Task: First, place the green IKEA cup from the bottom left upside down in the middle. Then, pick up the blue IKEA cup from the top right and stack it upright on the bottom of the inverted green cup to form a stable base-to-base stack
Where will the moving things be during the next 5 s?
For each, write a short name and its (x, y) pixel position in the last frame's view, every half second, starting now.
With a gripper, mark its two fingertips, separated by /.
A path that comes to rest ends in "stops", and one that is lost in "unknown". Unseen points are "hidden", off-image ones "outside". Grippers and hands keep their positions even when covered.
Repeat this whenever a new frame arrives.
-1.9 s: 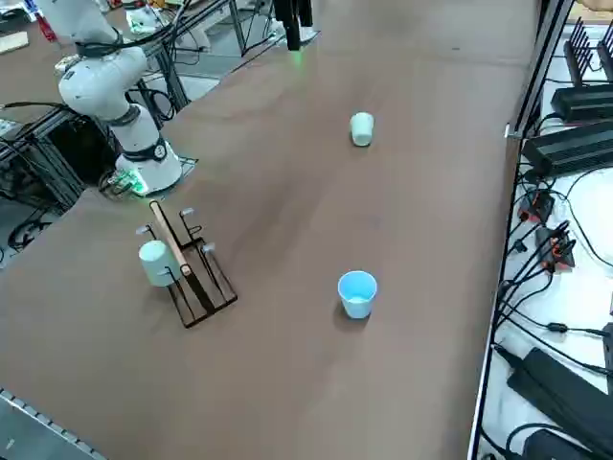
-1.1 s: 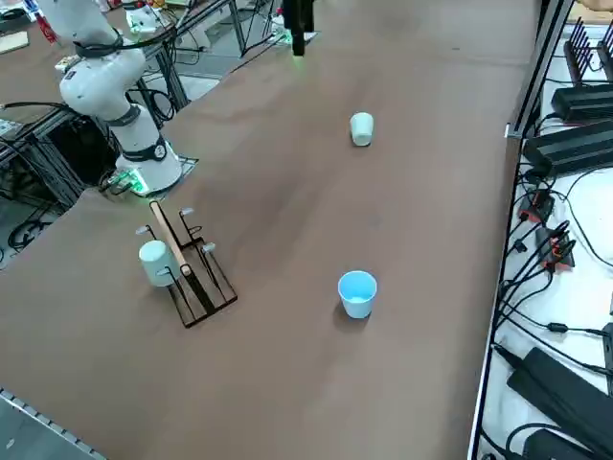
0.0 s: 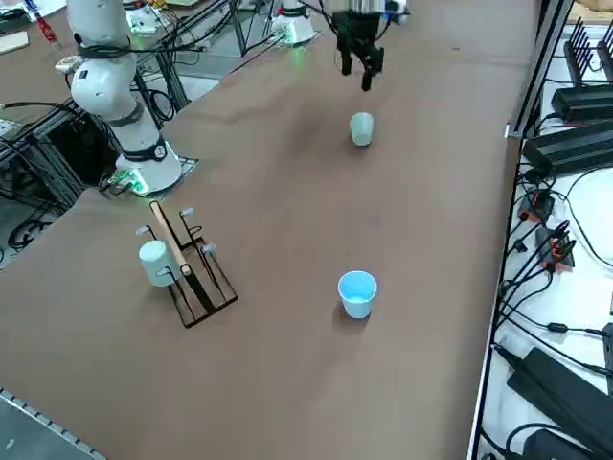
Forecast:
gripper: (367, 90)/(347, 75) (379, 112)/(352, 100) (383, 121)/(355, 115) (381, 125)/(353, 121) (381, 132)/(353, 129) (378, 135)/(351, 132) (376, 137)/(350, 133) (376, 137)/(351, 134) (375, 137)/(351, 134) (385, 141)/(359, 137) (369, 150)/(342, 141)

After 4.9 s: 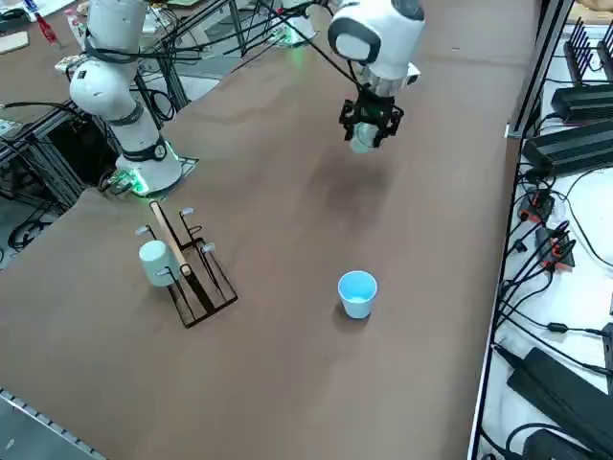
pale green cup: (365, 133) (338, 145) (311, 157) (304, 170) (304, 183) (304, 193) stops
gripper: (376, 145)/(348, 139) (350, 159)/(323, 143) (311, 165)/(295, 145) (298, 178)/(287, 160) (299, 192)/(289, 174) (303, 192)/(292, 173) (316, 170)/(304, 153) (336, 140)/(324, 126) (352, 188)/(344, 164) (357, 238)/(350, 209) (364, 280)/(354, 251)

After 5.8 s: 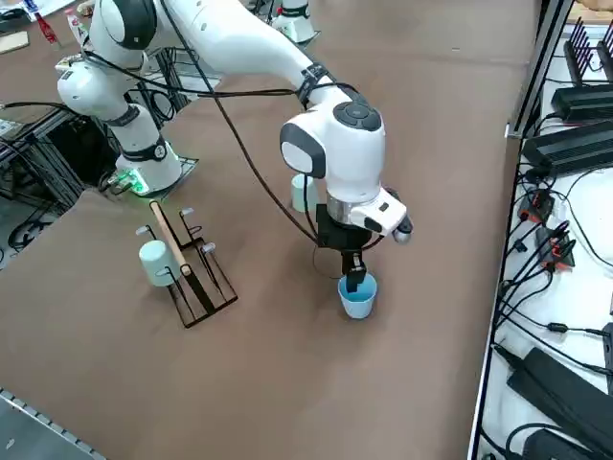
blue cup: (357, 294) (356, 290) (351, 253) (343, 183) (333, 170) (323, 156) (313, 143) (306, 151) (302, 156) (298, 161) (296, 164)
gripper: (351, 289)/(347, 274) (350, 281)/(350, 281) (349, 242)/(349, 241) (341, 170)/(341, 169) (330, 135)/(330, 135) (320, 138)/(321, 138) (317, 130)/(317, 130) (309, 139)/(309, 139) (302, 145)/(302, 145) (299, 151)/(299, 151) (300, 152)/(300, 151)

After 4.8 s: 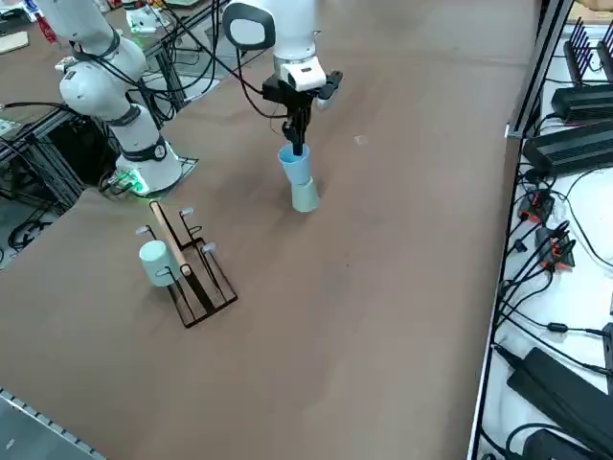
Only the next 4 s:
gripper: (299, 152)/(299, 151) (301, 152)/(301, 152) (301, 153)/(301, 153) (302, 154)/(303, 153) (299, 160)/(305, 149) (298, 158)/(308, 139) (301, 152)/(311, 133) (305, 136)/(316, 118) (309, 92)/(323, 74)

